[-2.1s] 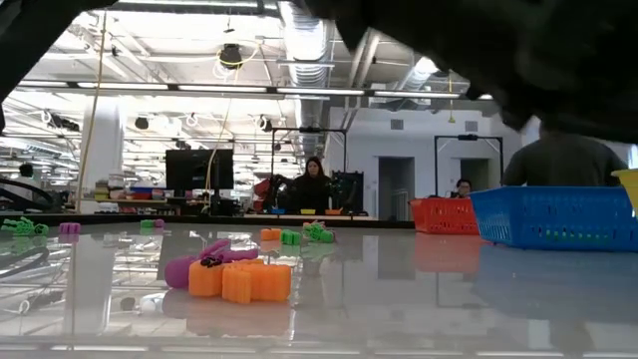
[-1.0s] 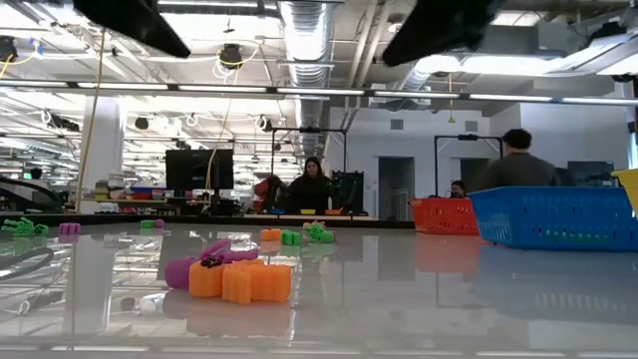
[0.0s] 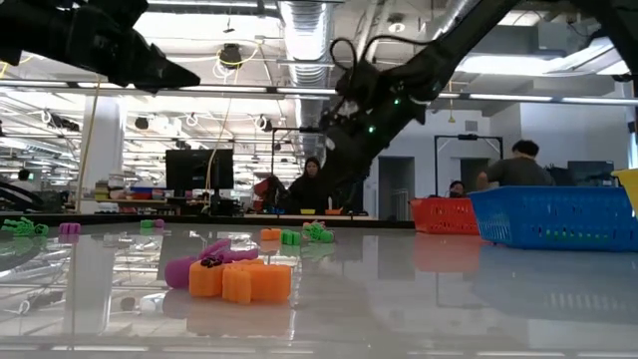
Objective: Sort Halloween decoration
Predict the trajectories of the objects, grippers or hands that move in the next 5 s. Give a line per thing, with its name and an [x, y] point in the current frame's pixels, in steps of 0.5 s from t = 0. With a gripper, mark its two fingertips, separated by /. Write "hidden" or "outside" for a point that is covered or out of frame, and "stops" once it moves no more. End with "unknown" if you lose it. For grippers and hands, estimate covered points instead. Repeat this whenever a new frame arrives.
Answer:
green skeleton hand toy: [318, 232] [318, 232] [318, 232] [318, 232] [318, 232] [318, 232] [318, 232] [318, 234] [314, 220] hidden hidden
robot's left gripper: [198, 79]/[194, 78] [198, 80]/[195, 79] [198, 79]/[194, 77] [197, 62]/[193, 58] [196, 61]/[191, 56] [195, 64]/[190, 59] [194, 66]/[190, 62] [194, 68]/[190, 65] [194, 69]/[189, 65] [194, 69]/[189, 65] [193, 74]/[188, 70]
robot's right gripper: [308, 191]/[314, 194] [306, 219]/[311, 218] [298, 187]/[307, 189] [269, 171]/[277, 176] [280, 198]/[291, 202] [304, 211]/[316, 209] [307, 219]/[319, 216] [308, 250]/[316, 247] [302, 231]/[305, 231] [279, 189]/[282, 189] [286, 151]/[287, 152]

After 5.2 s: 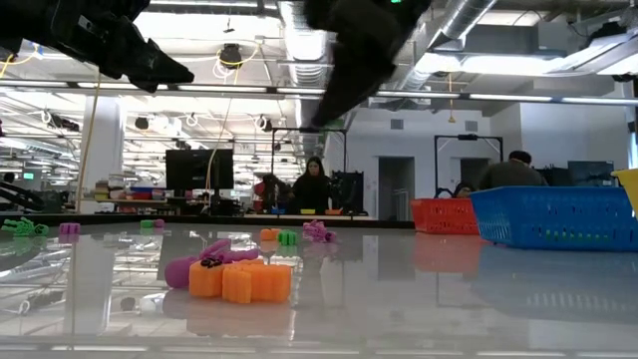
green skeleton hand toy: hidden [405, 114] [469, 120] [519, 134] hidden hidden hidden hidden hidden hidden hidden
robot's left gripper: [192, 76]/[187, 72] [192, 76]/[187, 72] [192, 76]/[187, 72] [192, 76]/[187, 72] [192, 76]/[187, 72] [191, 76]/[186, 72] [189, 83]/[184, 78] [184, 92]/[179, 87] [156, 28]/[142, 14] [161, 28]/[148, 17] [157, 39]/[144, 30]
robot's right gripper: [317, 125]/[318, 126] [380, 124]/[381, 126] [438, 113]/[439, 116] [510, 145]/[511, 145] [512, 151]/[520, 151] [414, 91]/[424, 105] [347, 55]/[353, 65] [242, 90]/[258, 100] [105, 86]/[135, 100] [21, 115]/[64, 125] [129, 134]/[150, 138]

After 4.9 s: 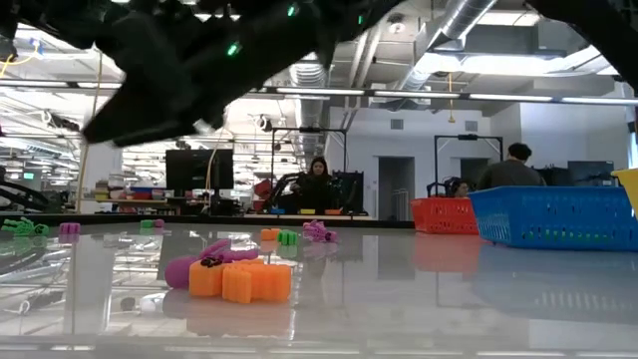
purple pumpkin toy: [69, 228] [69, 228] [69, 228] [69, 228] [69, 228] [69, 228] [65, 228] [55, 228] [46, 228] stops
robot's left gripper: [158, 37]/[145, 27] [153, 54]/[141, 44] [157, 65]/[146, 56] [155, 74]/[144, 66] [164, 85]/[157, 80] [177, 80]/[178, 77] [184, 57]/[185, 54] [184, 59]/[184, 57] [180, 70]/[180, 67] [181, 67]/[179, 63] [109, 149]/[102, 149]
robot's right gripper: [91, 136]/[118, 141] [247, 157]/[261, 154] [289, 198]/[304, 194] [117, 152]/[143, 163] [61, 179]/[88, 183] [77, 182]/[103, 187] [76, 212]/[103, 214] [63, 232]/[89, 228] [56, 171]/[83, 173] [114, 160]/[133, 160] [306, 82]/[302, 86]

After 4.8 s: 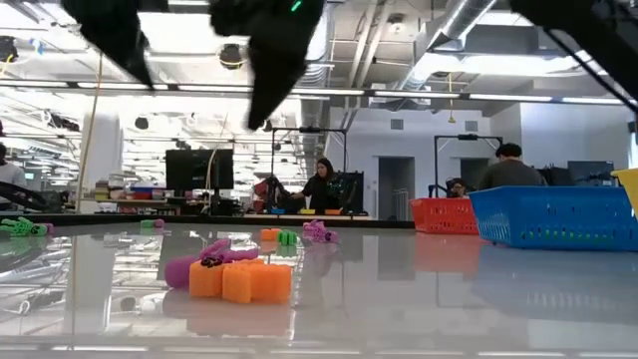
purple pumpkin toy: [44, 228] [44, 228] [46, 228] [49, 228] [95, 176] [171, 68] [205, 19] [210, 19] [215, 11] [220, 11] [222, 23]
robot's left gripper: [154, 93]/[152, 92] [64, 190]/[45, 191] [59, 222]/[15, 223] [44, 229]/[27, 229] [40, 195]/[38, 195] [181, 37]/[180, 37] [214, 28]/[214, 28] [213, 28]/[212, 28] [219, 22]/[218, 22] [225, 18]/[224, 18] [225, 20]/[220, 18]
robot's right gripper: [250, 130]/[253, 130] outside outside outside outside [215, 7]/[232, 11] outside/[226, 0] outside outside/[220, 1] outside/[219, 1] outside

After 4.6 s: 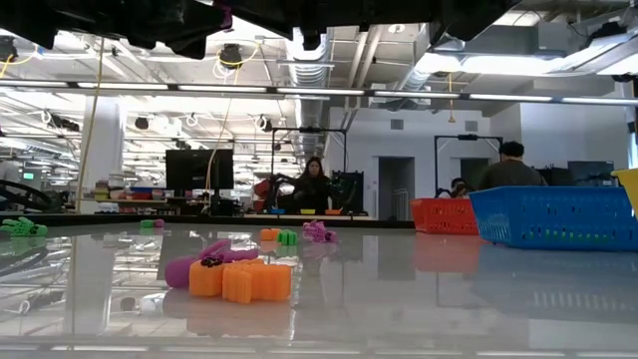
purple pumpkin toy: [221, 11] [222, 26] [276, 48] [455, 87] [473, 147] hidden hidden hidden hidden hidden hidden
robot's left gripper: [225, 19]/[224, 19] [227, 22]/[218, 18] [212, 63]/[195, 57] [200, 67]/[184, 60] [203, 64]/[189, 56] [196, 83]/[181, 78] [188, 100]/[172, 96] stops
robot's right gripper: outside/[218, 0] outside/[216, 1] [253, 26]/[255, 30] [471, 88]/[471, 92] [460, 144]/[462, 142] [457, 182]/[464, 180] [392, 160]/[403, 165] [294, 142]/[307, 153] [244, 124]/[251, 148] [272, 188]/[285, 184] [303, 212]/[313, 206]

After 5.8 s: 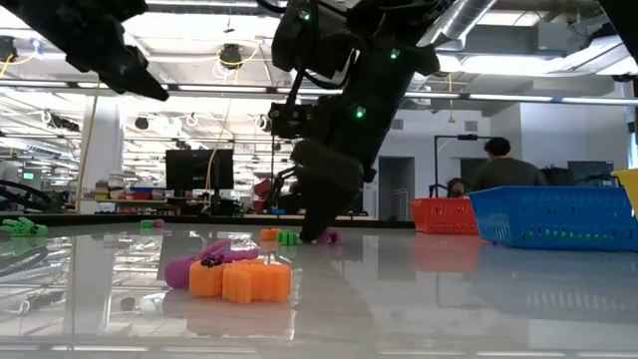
purple skeleton hand toy: [323, 234] [390, 153] [438, 150] [450, 185] hidden hidden hidden hidden hidden hidden hidden
orange pumpkin toy: [270, 234] [270, 234] [270, 234] [270, 234] [270, 234] [270, 234] [270, 234] [276, 235] [299, 236] [303, 237] [306, 237]
robot's right gripper: [317, 244]/[318, 242] [371, 160]/[371, 160] [425, 153]/[426, 152] [433, 184]/[439, 182] [398, 180]/[412, 179] [277, 153]/[288, 155] [246, 216]/[261, 212] [268, 250]/[283, 246] [276, 233]/[291, 231] [282, 209]/[298, 207] [294, 252]/[309, 246]

